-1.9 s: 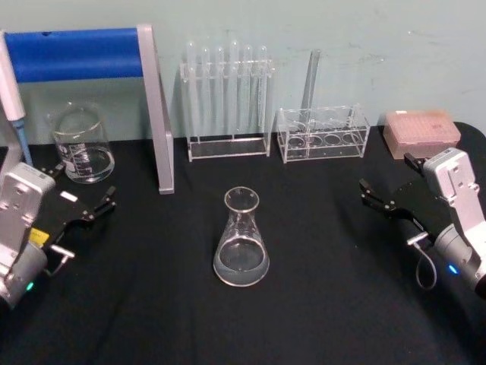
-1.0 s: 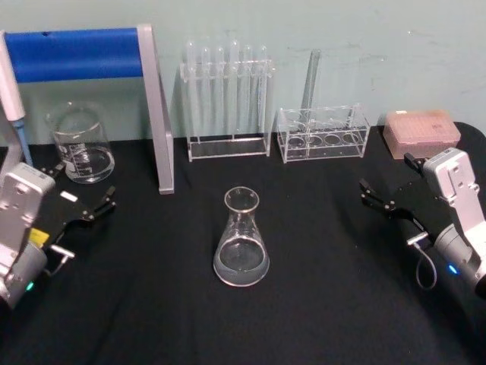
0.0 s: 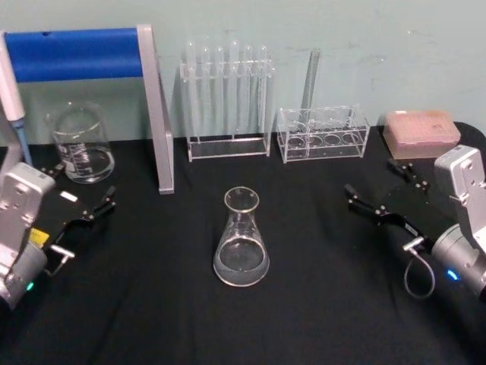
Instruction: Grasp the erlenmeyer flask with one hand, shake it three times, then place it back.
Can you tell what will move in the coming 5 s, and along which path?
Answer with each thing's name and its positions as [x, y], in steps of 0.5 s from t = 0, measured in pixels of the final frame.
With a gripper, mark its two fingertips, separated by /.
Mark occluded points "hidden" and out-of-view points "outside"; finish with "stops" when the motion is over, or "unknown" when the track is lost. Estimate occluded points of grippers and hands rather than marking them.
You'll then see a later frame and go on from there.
robot's right gripper: [351, 187]/[392, 162] [309, 212]/[345, 185] [278, 233]/[311, 200] [255, 238]/[285, 202] [238, 235]/[268, 198] [227, 225]/[256, 188] [221, 219]/[250, 183] [218, 221]/[248, 185] [218, 222]/[248, 186] [221, 218]/[245, 188] [226, 211]/[240, 195]

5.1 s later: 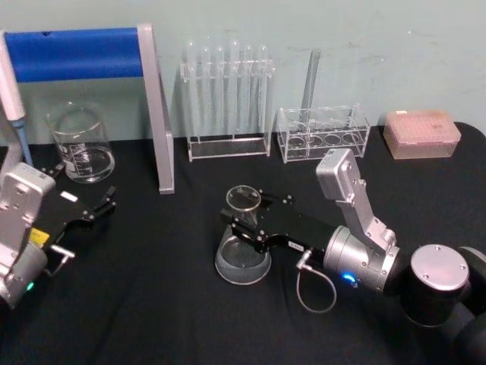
glass erlenmeyer flask: [243, 238] [257, 202] [266, 175] [267, 172] [263, 177] [231, 198] [200, 231] [233, 205] [267, 179] [301, 154] [327, 142]
robot's right gripper: [227, 210]/[240, 194] [242, 172]/[257, 157] [251, 143]/[268, 128] [252, 139]/[269, 125] [248, 144]/[265, 129] [214, 166]/[230, 149] [180, 198]/[195, 178] [166, 216]/[180, 194] [215, 169]/[231, 152] [289, 120]/[307, 109] [325, 106]/[344, 96]

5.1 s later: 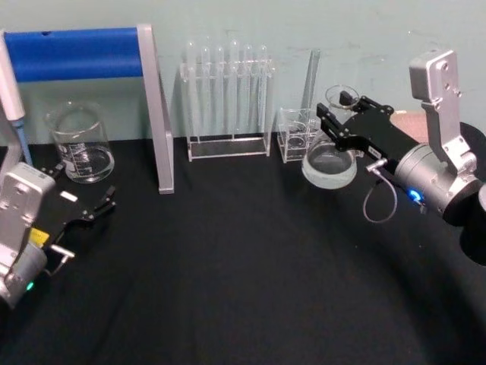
glass erlenmeyer flask: [333, 140] [281, 164] [222, 205] [199, 235] [221, 211] [275, 162] [316, 138] [305, 144] [270, 172] [231, 207] [217, 220]
robot's right gripper: [323, 107]/[342, 97] [269, 128]/[286, 116] [203, 171]/[219, 154] [174, 209]/[188, 188] [194, 184]/[209, 165] [263, 125]/[281, 112] [312, 102]/[331, 92] [301, 108]/[320, 97] [253, 134]/[271, 120] [207, 177]/[223, 159] [192, 195]/[206, 175]

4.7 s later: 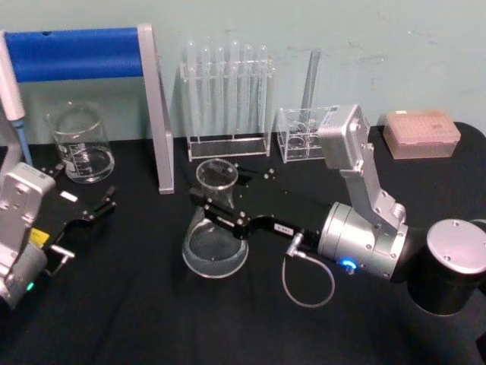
glass erlenmeyer flask: [216, 221] [217, 219] [254, 187] [303, 153] [325, 144] [309, 152] [277, 168] [258, 181] [253, 187] [251, 196] [248, 209]
robot's right gripper: [196, 190]/[211, 170] [197, 188]/[212, 169] [237, 153]/[253, 138] [294, 119]/[312, 108] [315, 111]/[334, 101] [299, 119]/[317, 108] [262, 135]/[280, 122] [242, 147]/[259, 133] [239, 151]/[256, 137] [237, 161]/[253, 147] [232, 179]/[248, 165]

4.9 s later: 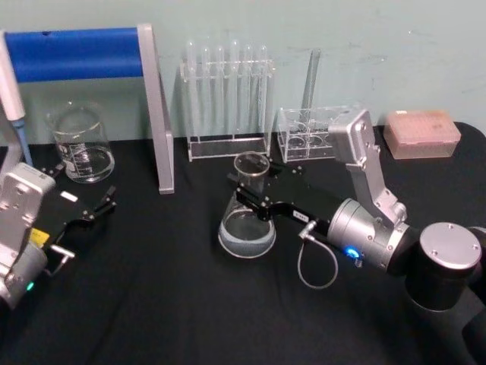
glass erlenmeyer flask: [248, 208] [248, 217] [247, 226] [246, 230] [246, 233] stops
robot's right gripper: [233, 176]/[249, 162] [231, 189]/[246, 175] [231, 195]/[246, 182] [231, 199]/[246, 185] [230, 203]/[245, 189] [229, 205]/[244, 191] [226, 209]/[247, 189] [221, 215]/[254, 184] [225, 222]/[257, 189] [255, 236]/[285, 201] [302, 206]/[337, 179]

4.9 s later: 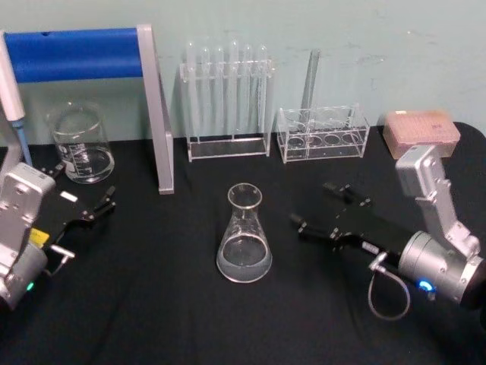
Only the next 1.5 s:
robot's right gripper: [293, 219]/[325, 188] [321, 173]/[362, 152] [312, 177]/[353, 154] [312, 179]/[353, 156]

